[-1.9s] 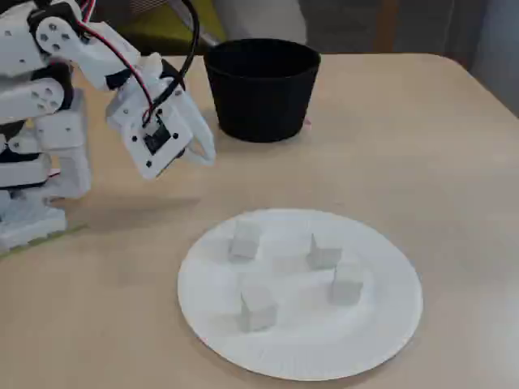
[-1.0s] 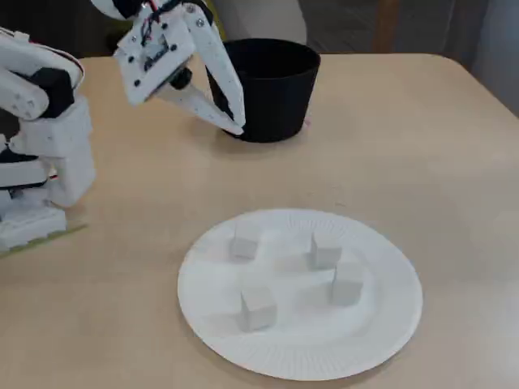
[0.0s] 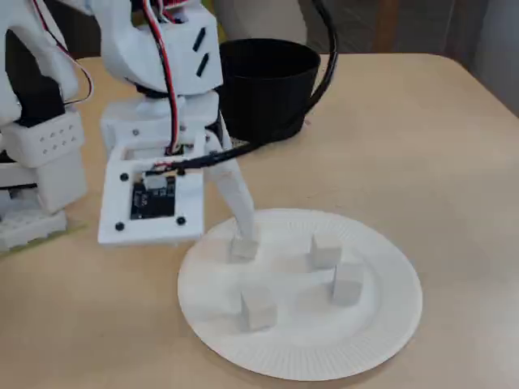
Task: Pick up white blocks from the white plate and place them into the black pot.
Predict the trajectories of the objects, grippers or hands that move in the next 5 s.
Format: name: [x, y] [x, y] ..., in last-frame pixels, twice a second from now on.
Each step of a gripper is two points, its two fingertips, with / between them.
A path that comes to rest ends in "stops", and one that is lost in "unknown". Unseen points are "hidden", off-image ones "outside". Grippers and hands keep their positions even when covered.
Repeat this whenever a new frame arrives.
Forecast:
white block: [259, 307] [259, 307] hidden hidden [315, 35] [294, 30] [269, 23] hidden hidden hidden hidden
gripper: [178, 248]/[244, 243] [206, 277]/[273, 268] [227, 303]/[285, 293] [245, 320]/[267, 316] [329, 102]/[349, 88] [272, 6]/outside [267, 37]/[276, 26] [259, 49]/[269, 36] [291, 121]/[291, 121] [284, 208]/[284, 208] [298, 222]/[340, 206]

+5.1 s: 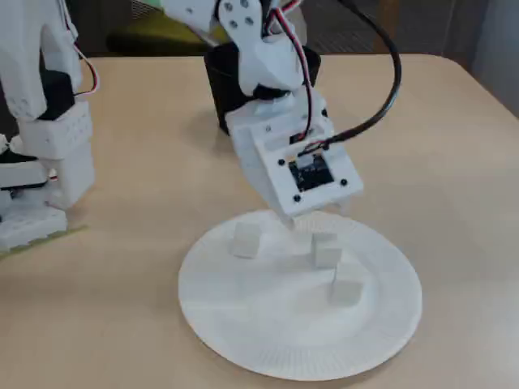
white block: [326, 250] [326, 250] [363, 181] [398, 35] [273, 15] [252, 46] hidden hidden hidden hidden hidden
gripper: [295, 228]/[339, 214] [301, 246]/[358, 230] [314, 258]/[332, 253] [390, 42]/[400, 25] [271, 31]/[276, 18] [249, 56]/[256, 37] [274, 57]/[274, 57] [234, 177]/[234, 177] [223, 212]/[284, 209] [217, 228]/[274, 236] [221, 242]/[240, 246]

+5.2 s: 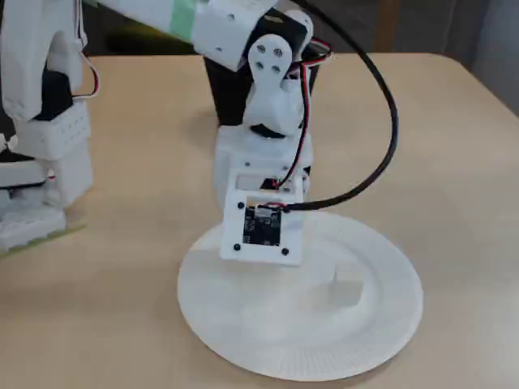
white block: hidden [410, 78] hidden [254, 29] hidden hidden hidden hidden hidden hidden hidden
gripper: [235, 243]/[254, 246] [436, 31]/[447, 10] outside [253, 45]/[256, 32] [253, 38]/[258, 16] [316, 117]/[316, 117] [316, 197]/[316, 197] [300, 248]/[368, 257] [308, 267]/[387, 277] [319, 290]/[339, 294] [479, 100]/[501, 83]

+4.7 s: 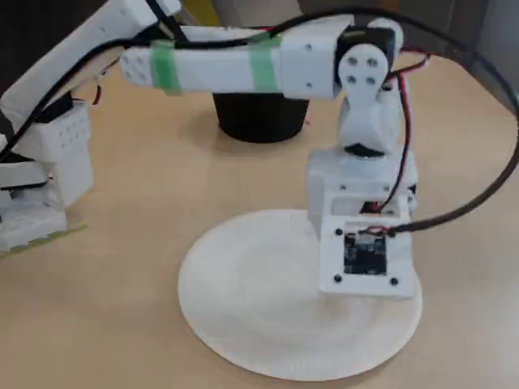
gripper: [349, 279]/[371, 280] outside outside [259, 64]/[269, 58] [252, 57]/[285, 34] outside outside [211, 159]/[211, 159] [203, 179]/[203, 179] stops

